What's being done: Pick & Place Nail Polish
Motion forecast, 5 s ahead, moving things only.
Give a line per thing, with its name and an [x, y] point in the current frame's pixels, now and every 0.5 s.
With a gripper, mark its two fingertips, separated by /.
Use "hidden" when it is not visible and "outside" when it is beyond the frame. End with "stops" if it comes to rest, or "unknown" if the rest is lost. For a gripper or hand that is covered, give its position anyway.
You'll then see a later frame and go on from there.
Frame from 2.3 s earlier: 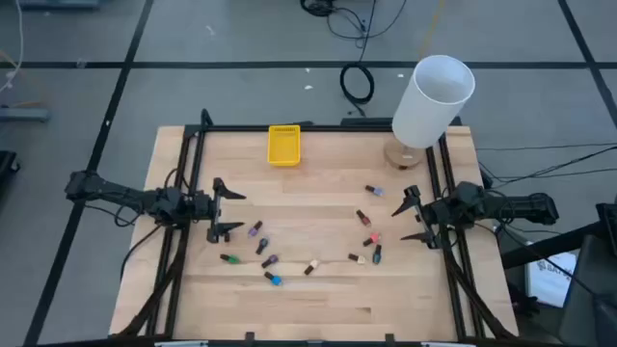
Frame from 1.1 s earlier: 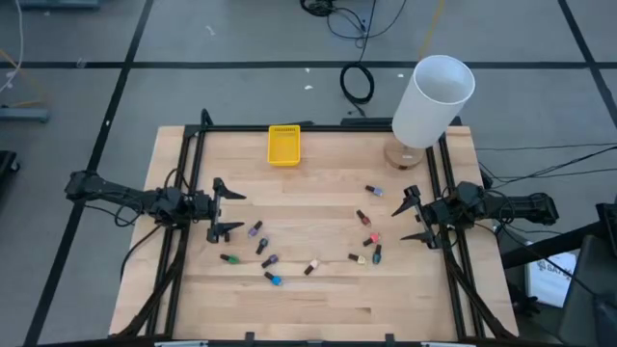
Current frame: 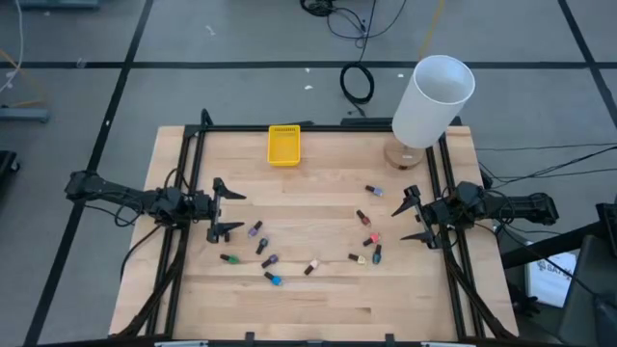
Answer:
robot's right gripper: [400, 239]/[391, 218] [401, 239]/[391, 218] [400, 239]/[391, 218] [405, 236]/[393, 216] [404, 223]/[394, 204] [391, 190]/[392, 173] [364, 190]/[373, 174] [366, 195]/[374, 181] [368, 195]/[372, 185] [368, 191]/[369, 189] [358, 182]/[359, 180]

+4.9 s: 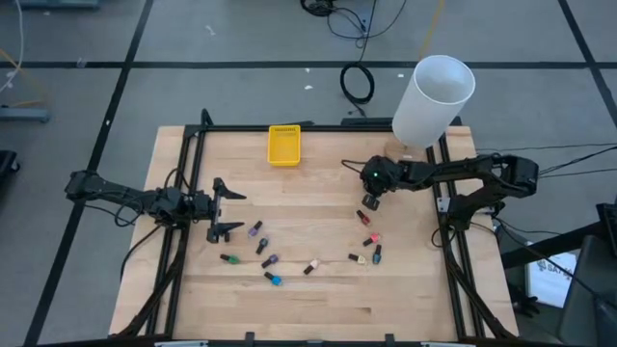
robot's left gripper: [248, 200]/[246, 224] [248, 200]/[246, 224] [246, 196]/[243, 221] [241, 179]/[243, 201] [258, 168]/[265, 187] [317, 180]/[323, 205] [343, 184]/[346, 209] [352, 183]/[355, 208] [352, 181]/[355, 205] [353, 189]/[354, 199] [353, 189]/[354, 195]
robot's right gripper: [361, 185]/[362, 183] [345, 182]/[346, 179] [340, 203]/[339, 200] [346, 199]/[345, 196] [341, 192]/[341, 189] stops

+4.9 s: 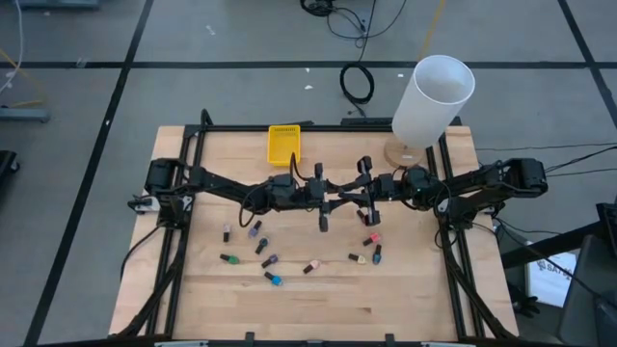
lavender-blue nail polish bottle: [342, 193] [335, 181] hidden hidden hidden hidden hidden hidden hidden [294, 147] [294, 147]
dark red nail polish bottle: [363, 218] [363, 218] [363, 218] [363, 218] [363, 218] [363, 218] hidden hidden hidden [342, 179] [338, 184]
robot's left gripper: [353, 191]/[354, 197] [338, 171]/[341, 176] [293, 145]/[297, 147] [285, 148]/[289, 150] [280, 147]/[292, 154] [295, 129]/[308, 141] [310, 129]/[321, 143] [311, 133]/[322, 148] [310, 140]/[320, 156] [315, 159]/[321, 174] [333, 184]/[335, 203]
robot's right gripper: [337, 194]/[337, 191] [340, 200]/[338, 181] [353, 180]/[357, 162] [352, 179]/[357, 162] [352, 180]/[357, 163] [354, 201]/[359, 187] [360, 222]/[366, 211] [359, 219]/[363, 211] [353, 216]/[354, 213] [341, 180]/[342, 176] [333, 186]/[334, 183]

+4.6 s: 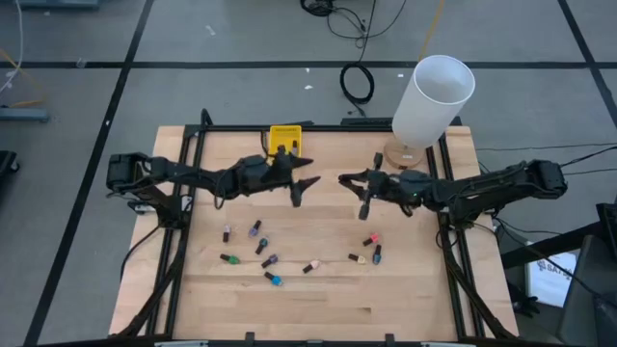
dark red nail polish bottle: [342, 179] [337, 185] [335, 188] [336, 189] [336, 189] [335, 188] [335, 189] [335, 189] [337, 188] [337, 187] [311, 152]
robot's left gripper: [317, 165]/[321, 182] [336, 182]/[338, 202] [340, 177]/[343, 196] [342, 186]/[343, 198] [347, 181]/[348, 198] [350, 181]/[351, 201] [351, 186]/[351, 201] [351, 187]/[351, 198] [351, 190]/[351, 196] [350, 185]/[351, 191] [313, 147]/[316, 151]
robot's right gripper: [339, 180]/[340, 177] [332, 186]/[333, 183] [333, 189]/[333, 185] [333, 189]/[333, 185] [333, 188]/[333, 185] [333, 189]/[333, 185] [333, 189]/[333, 186] [333, 189]/[333, 186] [332, 190]/[332, 186] [336, 194]/[336, 179] [355, 180]/[358, 165]

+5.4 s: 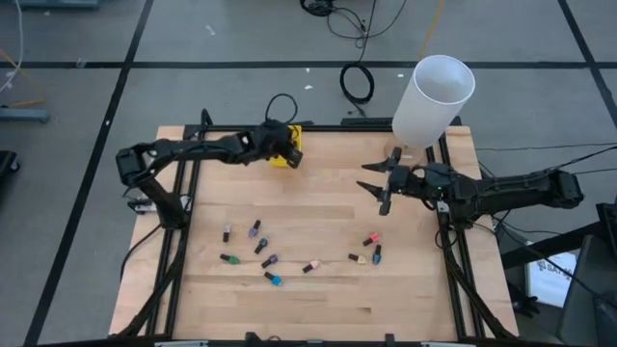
pink nail polish bottle: [371, 239] [371, 239] [371, 239] [371, 239] hidden hidden hidden [348, 225] [354, 186] stops
robot's left gripper: [291, 142]/[294, 145] [284, 147]/[288, 149] [281, 141]/[295, 150] [299, 141]/[311, 154] [308, 146]/[319, 160] [308, 144]/[319, 158] [308, 144]/[319, 158] [308, 145]/[319, 160] [324, 161]/[329, 181] [351, 178]/[355, 200] [362, 177]/[364, 200]
robot's right gripper: [357, 180]/[361, 166] [357, 180]/[361, 166] [357, 182]/[360, 168] [362, 230]/[360, 216] [367, 248]/[364, 236] [368, 246]/[365, 236] [364, 239]/[364, 236] [343, 230]/[342, 227] [351, 184]/[352, 181] stops

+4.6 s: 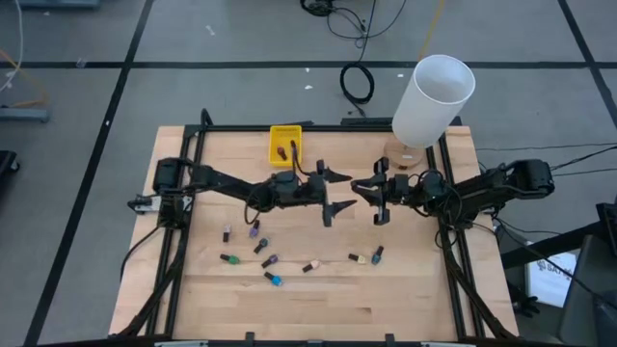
pink nail polish bottle: [354, 184] [354, 185] [355, 185] [355, 185] [353, 183] [351, 180] [323, 160] [292, 147] [287, 147] hidden hidden
robot's left gripper: [354, 178]/[358, 200] [361, 177]/[364, 199] [361, 177]/[364, 200] [361, 179]/[363, 193] [362, 184]/[362, 190] [357, 177]/[358, 183] [326, 155]/[328, 159] [292, 144]/[295, 146] [288, 146]/[293, 147] [285, 145]/[296, 149] [284, 144]/[297, 150]
robot's right gripper: [352, 186]/[352, 183] [352, 187]/[352, 184] [352, 187]/[352, 184] [352, 187]/[352, 184] [352, 187]/[352, 184] [351, 193]/[351, 178] [354, 193]/[356, 175] [358, 186]/[361, 170] [357, 187]/[360, 171] [357, 187]/[360, 171] [353, 202]/[355, 185]

